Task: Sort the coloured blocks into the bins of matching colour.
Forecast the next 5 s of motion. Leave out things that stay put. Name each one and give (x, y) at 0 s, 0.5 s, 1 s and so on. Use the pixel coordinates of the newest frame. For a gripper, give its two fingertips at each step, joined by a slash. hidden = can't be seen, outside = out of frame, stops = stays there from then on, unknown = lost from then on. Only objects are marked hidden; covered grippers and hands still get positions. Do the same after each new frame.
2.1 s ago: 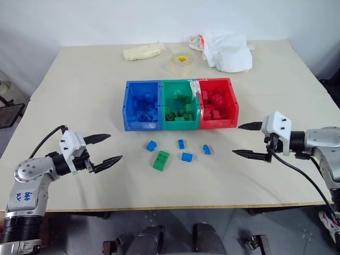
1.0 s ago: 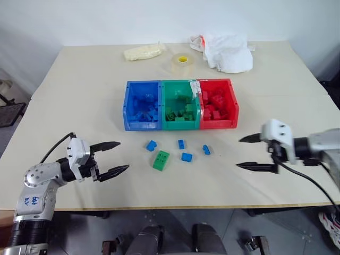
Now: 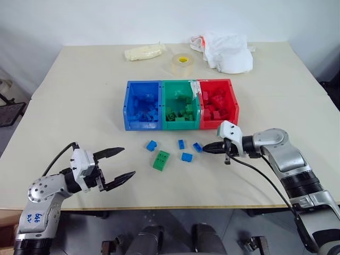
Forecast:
small blue block: (198, 147) (197, 147) (196, 147) (192, 140) (180, 122) (139, 100) (135, 103) (137, 103) (138, 103) (136, 103) (134, 103)
wide blue block: (187, 157) (187, 157) (186, 157) (185, 157) (183, 157) (180, 157) (180, 157) (181, 157) (182, 157) (175, 149) (154, 118)
narrow blue block: (181, 144) (181, 144) (181, 144) (179, 144) (178, 144) (173, 144) stops
large green block: (161, 160) (161, 160) (160, 160) (159, 161) (158, 161) (154, 161) stops
square blue block: (151, 146) (151, 146) (151, 146) (149, 146) (148, 146) (143, 147) (144, 147) (145, 146) (146, 146) (145, 147) (143, 147)
left gripper: (125, 148)/(135, 171) (125, 144)/(136, 167) (124, 142)/(135, 164) (123, 139)/(135, 162) (122, 138)/(134, 159) (123, 135)/(136, 157) (124, 135)/(137, 157) (121, 137)/(133, 159) (118, 138)/(129, 161) (118, 146)/(128, 171) (118, 142)/(129, 167)
right gripper: (203, 148)/(202, 150) (199, 137)/(198, 142) (195, 132)/(190, 151) (190, 135)/(187, 144) (177, 118)/(175, 125) (141, 92)/(136, 104) (160, 96)/(152, 119) (204, 142)/(204, 166) (188, 146)/(187, 167) (170, 144)/(169, 158) (150, 114)/(148, 124)

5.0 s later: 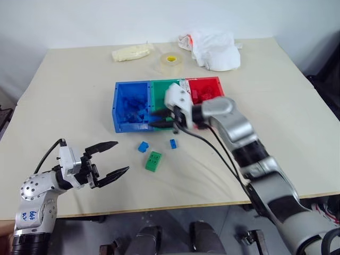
small blue block: (134, 103) (133, 104) (133, 104) (134, 103) (134, 103) (134, 103) (133, 104) (128, 104) (125, 105) (129, 104) (134, 103)
wide blue block: (154, 118) (141, 110) (140, 115) (142, 114) (142, 114) (142, 115) (141, 115) (137, 115) (133, 116) (137, 115) (142, 114)
narrow blue block: (173, 144) (172, 144) (172, 144) (173, 144) (172, 143) (169, 136) (165, 129) (135, 109) (125, 113) (130, 112) (135, 111)
large green block: (154, 161) (152, 162) (152, 162) (153, 162) (153, 161) (153, 161) (152, 161) (149, 162) (146, 163) (149, 162) (153, 161)
square blue block: (143, 147) (142, 148) (142, 148) (143, 147) (143, 147) (142, 147) (141, 147) (138, 148) (136, 149) (139, 148) (143, 147)
left gripper: (118, 142)/(129, 167) (120, 140)/(131, 164) (121, 139)/(133, 163) (122, 139)/(133, 163) (122, 140)/(133, 164) (122, 140)/(134, 164) (122, 140)/(134, 164) (124, 137)/(136, 161) (125, 138)/(136, 162) (118, 149)/(129, 173) (107, 173)/(121, 197)
right gripper: (150, 114)/(148, 124) (148, 104)/(146, 120) (161, 111)/(159, 134) (183, 124)/(179, 146) (185, 131)/(180, 151) (175, 127)/(171, 143) (165, 124)/(161, 135) (140, 93)/(133, 109) (144, 92)/(135, 114) (186, 132)/(188, 158) (204, 141)/(208, 165)

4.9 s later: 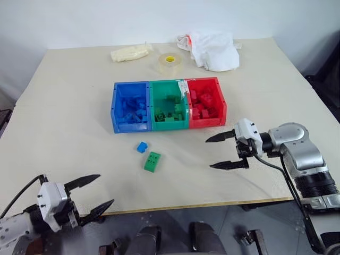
small blue block: (133, 103) (139, 103) (141, 102) (143, 102) (143, 102) hidden (139, 102) (140, 102) (137, 103) (140, 102) (142, 102)
wide blue block: (141, 114) (146, 113) (149, 113) (150, 113) (151, 113) hidden (146, 113) (147, 113) (144, 113) (147, 113) (149, 112)
narrow blue block: (134, 111) (139, 110) (142, 109) (143, 109) (144, 109) hidden (139, 110) (140, 110) (137, 110) (140, 110) (142, 109)
large green block: (152, 161) (156, 161) (158, 160) (168, 157) (176, 122) (170, 107) (169, 102) (170, 102) (167, 102) (170, 102) (172, 101)
square blue block: (142, 147) (146, 146) (148, 146) (150, 145) hidden (146, 146) (146, 146) (147, 146) (145, 147) (143, 133) (135, 108)
left gripper: (101, 175)/(114, 199) (133, 165)/(149, 186) (151, 156)/(166, 173) (164, 153)/(173, 163) (174, 121)/(184, 132) (172, 107)/(184, 126) (141, 140)/(153, 162) (117, 155)/(130, 174) (144, 139)/(155, 153) (147, 126)/(153, 134) (135, 96)/(147, 106)
right gripper: (205, 141)/(209, 166) (201, 138)/(203, 161) (202, 139)/(202, 163) (207, 136)/(205, 160) (216, 131)/(211, 154) (218, 130)/(211, 154) (214, 132)/(209, 156) (213, 132)/(209, 156) (214, 135)/(209, 158) (217, 135)/(212, 159) (219, 135)/(212, 158)

